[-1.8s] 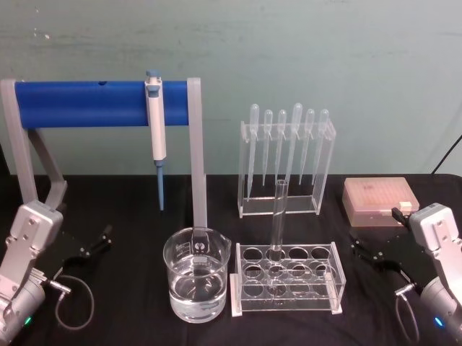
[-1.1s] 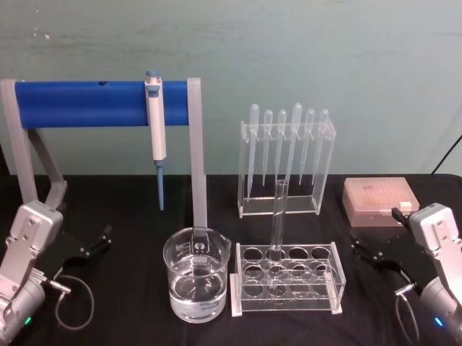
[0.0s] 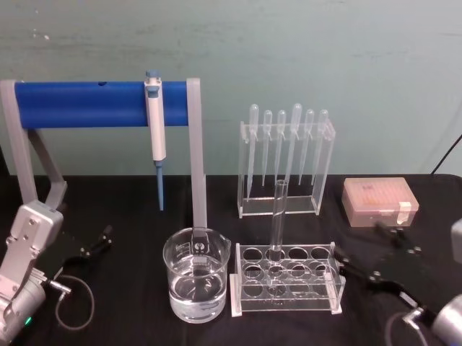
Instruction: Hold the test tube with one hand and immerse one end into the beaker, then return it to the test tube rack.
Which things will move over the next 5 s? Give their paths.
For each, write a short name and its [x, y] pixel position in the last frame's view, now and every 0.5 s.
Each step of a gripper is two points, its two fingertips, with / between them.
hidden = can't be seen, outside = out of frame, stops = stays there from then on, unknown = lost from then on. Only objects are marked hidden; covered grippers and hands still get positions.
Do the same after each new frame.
glass test tube: [278, 231] [278, 231] [278, 231] [278, 229] [281, 220] [284, 208] [287, 191] stops
robot's right gripper: [334, 250]/[373, 226] [271, 236]/[304, 218] [257, 214]/[290, 201] [259, 208]/[280, 200] [269, 203]/[276, 200] [275, 178]/[283, 173] [275, 165]/[284, 160] stops

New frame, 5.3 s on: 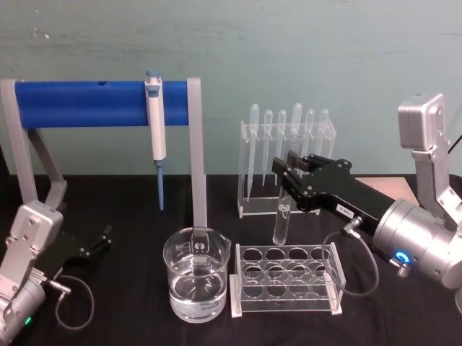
glass test tube: [287, 190] [287, 190] [287, 190] [287, 190] [282, 189] [260, 193] [233, 212] [206, 232] [199, 248] [200, 253] [200, 254]
robot's right gripper: [275, 164]/[284, 158] [275, 164]/[284, 158] [275, 164]/[284, 158] [275, 164]/[284, 158] [275, 164]/[284, 158] [237, 159]/[245, 152] [180, 161]/[188, 153] [178, 205]/[186, 197] [185, 226]/[193, 218] [188, 234]/[195, 226] [187, 234]/[195, 226]

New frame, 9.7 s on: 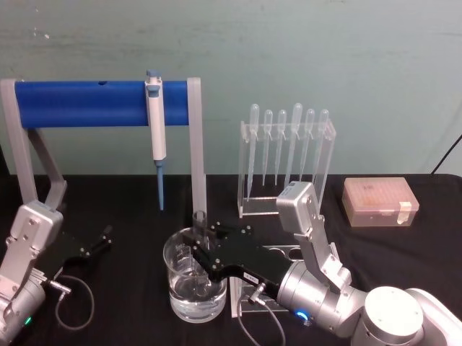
glass test tube: [200, 254] [200, 254] [200, 254] [200, 254] [200, 254] [200, 254] [200, 254] [200, 254] [200, 254] [200, 228] [214, 193]
robot's right gripper: [187, 234]/[195, 226] [187, 234]/[195, 226] [187, 234]/[195, 226] [187, 234]/[195, 226] [187, 234]/[195, 226] [187, 234]/[195, 226] [187, 234]/[195, 226] [187, 234]/[195, 226] [187, 234]/[195, 226] [184, 212]/[192, 203] [200, 159]/[209, 151]

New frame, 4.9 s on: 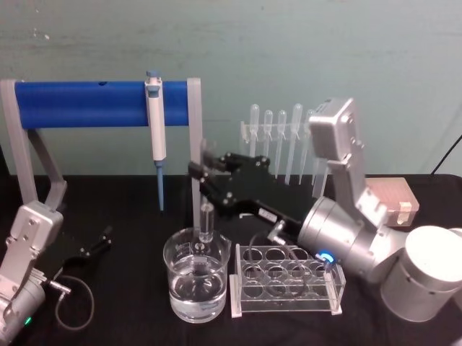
glass test tube: [207, 191] [241, 199] [275, 206] [281, 216] [281, 227] [280, 238] [279, 249] [275, 254] [269, 255] stops
robot's right gripper: [192, 166]/[201, 157] [251, 158]/[260, 150] [269, 180]/[279, 173] [270, 193]/[279, 186] [269, 202]/[278, 195] [269, 213]/[278, 207] [268, 226]/[277, 220] [271, 224]/[294, 209] [342, 211]/[388, 195] [362, 228]/[408, 213] [361, 225]/[407, 209]

